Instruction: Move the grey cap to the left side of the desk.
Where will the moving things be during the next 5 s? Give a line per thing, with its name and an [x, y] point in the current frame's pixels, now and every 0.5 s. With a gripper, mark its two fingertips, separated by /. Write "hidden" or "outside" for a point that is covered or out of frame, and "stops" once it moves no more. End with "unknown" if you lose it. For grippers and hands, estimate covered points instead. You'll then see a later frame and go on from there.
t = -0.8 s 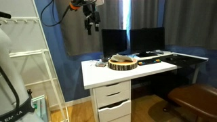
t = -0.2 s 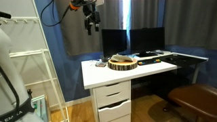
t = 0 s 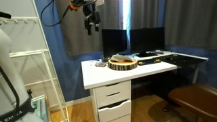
gripper: [98, 31]/[91, 35] [104, 30]/[96, 34] [110, 35]/[101, 38] [112, 39]/[104, 43] [113, 42]/[106, 46] [113, 42]/[106, 45] [114, 47]/[107, 50] [116, 51]/[109, 54] [118, 53]/[112, 56] [118, 57]/[114, 58] [114, 57]/[114, 57]

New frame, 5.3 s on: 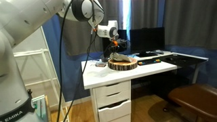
grey cap: [120, 58] [114, 56] [108, 54] [98, 54] [88, 53] [82, 52] [82, 52] [85, 54] [91, 57] [94, 61] [95, 65]
gripper: [115, 55]/[114, 55] [114, 50]/[113, 51] [106, 48]/[105, 48] [95, 48]/[95, 48] [86, 47]/[85, 47] [80, 44]/[80, 44] [80, 44]/[80, 44] [82, 48]/[82, 48] [88, 52]/[88, 52] [92, 57]/[92, 57] [91, 58]/[88, 59]

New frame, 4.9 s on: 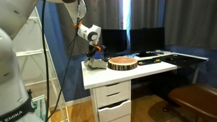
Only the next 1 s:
gripper: [91, 59]/[89, 60] [93, 52]/[88, 53] [93, 45]/[85, 44]

